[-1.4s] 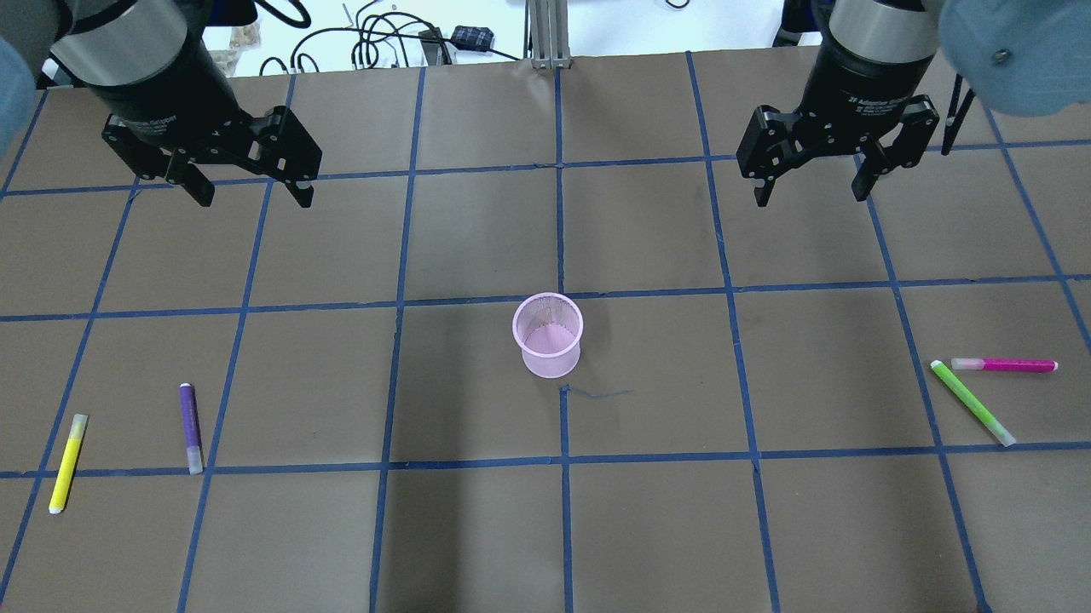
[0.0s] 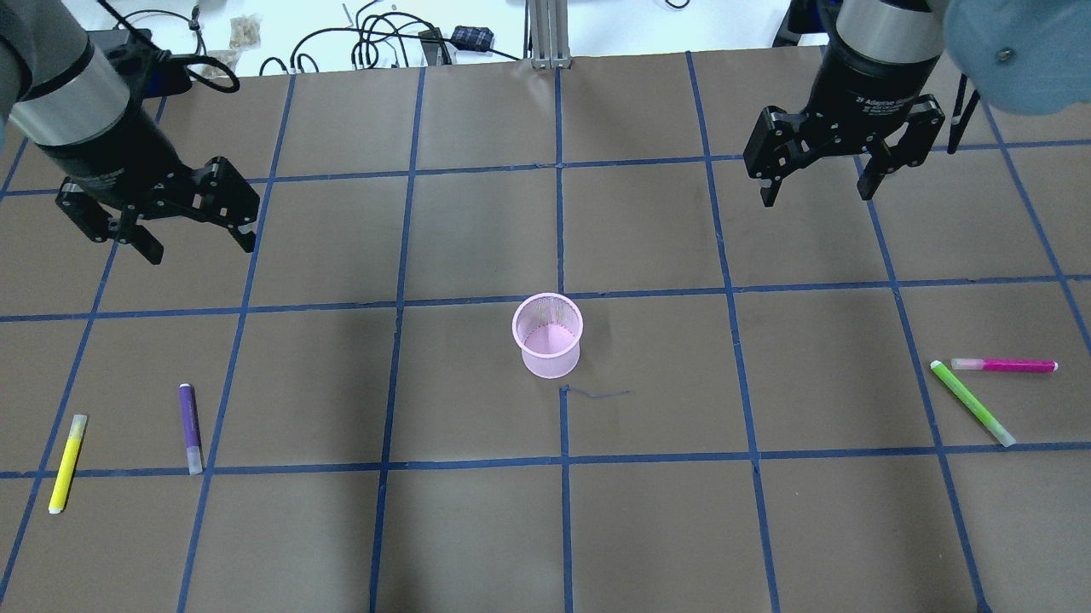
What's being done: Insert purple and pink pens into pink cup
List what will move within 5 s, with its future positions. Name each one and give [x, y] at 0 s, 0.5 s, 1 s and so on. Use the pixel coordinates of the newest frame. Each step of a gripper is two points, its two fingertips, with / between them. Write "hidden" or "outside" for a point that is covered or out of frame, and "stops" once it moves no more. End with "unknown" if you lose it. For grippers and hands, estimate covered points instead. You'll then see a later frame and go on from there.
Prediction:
purple pen: [191, 427] [191, 427] [191, 427] [191, 427] [191, 427] [191, 427] [191, 427] [191, 427] [189, 427] [176, 413] [167, 390]
pink pen: [1004, 364] [1004, 364] [1004, 364] [1004, 364] [1004, 364] [1004, 364] [1004, 364] [1004, 364] [1004, 364] [1011, 355] [971, 323]
robot's left gripper: [166, 259]/[251, 248] [119, 332]/[190, 310] [121, 369]/[183, 347] [134, 397]/[190, 375] [140, 407]/[194, 385] [153, 409]/[198, 390] [159, 410]/[203, 392] [170, 408]/[203, 393] [181, 404]/[196, 398] [174, 387]/[187, 382] [153, 361]/[167, 356]
robot's right gripper: [770, 200]/[859, 194] [844, 199]/[925, 176] [976, 226]/[1027, 185] [1070, 285]/[1087, 228] [1089, 323]/[1079, 262] [1074, 348]/[1055, 289] [1055, 371]/[1035, 313] [1053, 388]/[1032, 330] [1046, 394]/[1027, 340] [1040, 375]/[1034, 357] [1056, 317]/[1052, 306]

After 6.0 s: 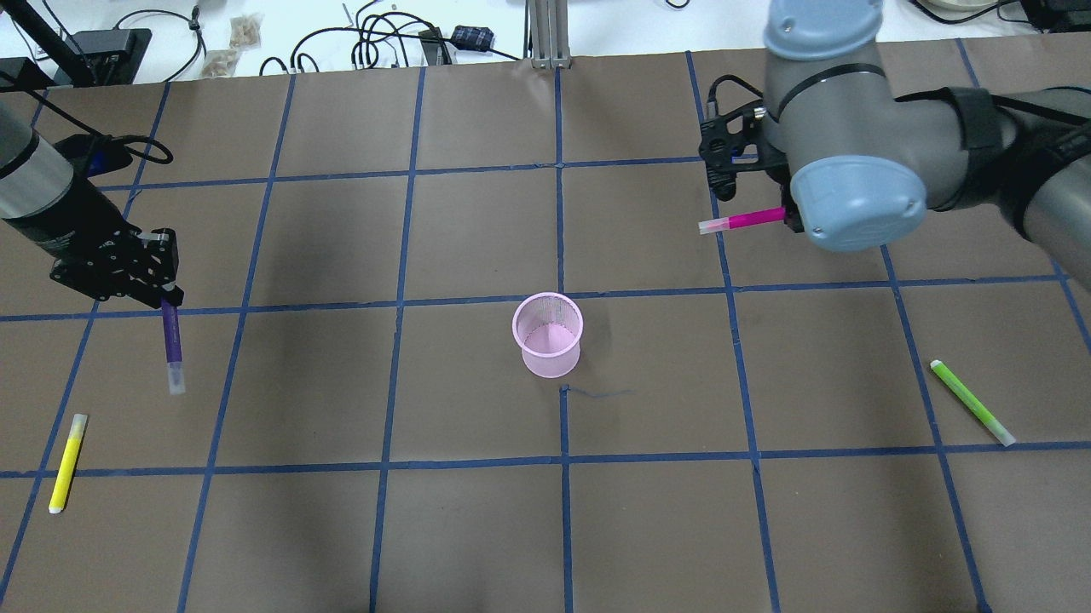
purple pen: [172, 342] [194, 332] [208, 325] [208, 325] [208, 323] [207, 319] [207, 316] [272, 290] [375, 265] [487, 247] [517, 264]
pink pen: [752, 218] [645, 249] hidden hidden hidden hidden hidden [557, 335] stops
robot's left gripper: [164, 307]/[180, 303] [198, 287]/[215, 284] [200, 285]/[217, 282] [200, 284]/[217, 281] [200, 282]/[216, 279] [198, 276]/[215, 274] [199, 276]/[215, 273] [249, 255]/[265, 252] [372, 200]/[389, 196] [470, 200]/[488, 197] [499, 225]/[517, 222]
robot's right gripper: [795, 219]/[793, 207] [685, 266]/[684, 253] [641, 301]/[641, 289] [623, 308]/[622, 295] [615, 306]/[613, 293] [612, 310]/[610, 296] [608, 321]/[602, 259] [675, 240]/[701, 172] [739, 191]/[811, 160] [729, 177]/[811, 180] [697, 172]/[777, 190]

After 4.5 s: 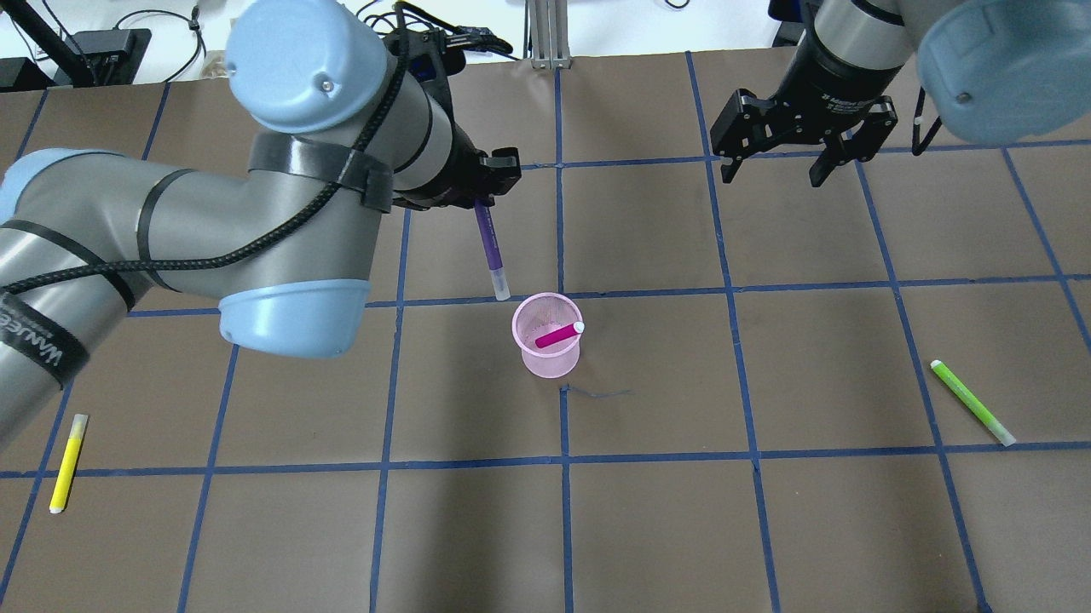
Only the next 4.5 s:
purple pen: [489, 247] [517, 265] [527, 279] [536, 298] [540, 311] [540, 317] stops
robot's left gripper: [471, 201]/[489, 198] [500, 226]/[517, 222] [510, 239]/[526, 236] [522, 259]/[538, 256] [524, 269]/[540, 267] [505, 275]/[562, 266] [484, 249]/[555, 237] [376, 209]/[457, 208] [260, 189]/[347, 192] [247, 188]/[335, 191]
robot's right gripper: [727, 176]/[809, 181] [697, 172]/[777, 190] [733, 182]/[820, 197] [774, 185]/[869, 195] [793, 186]/[891, 194] [778, 195]/[875, 206] stops

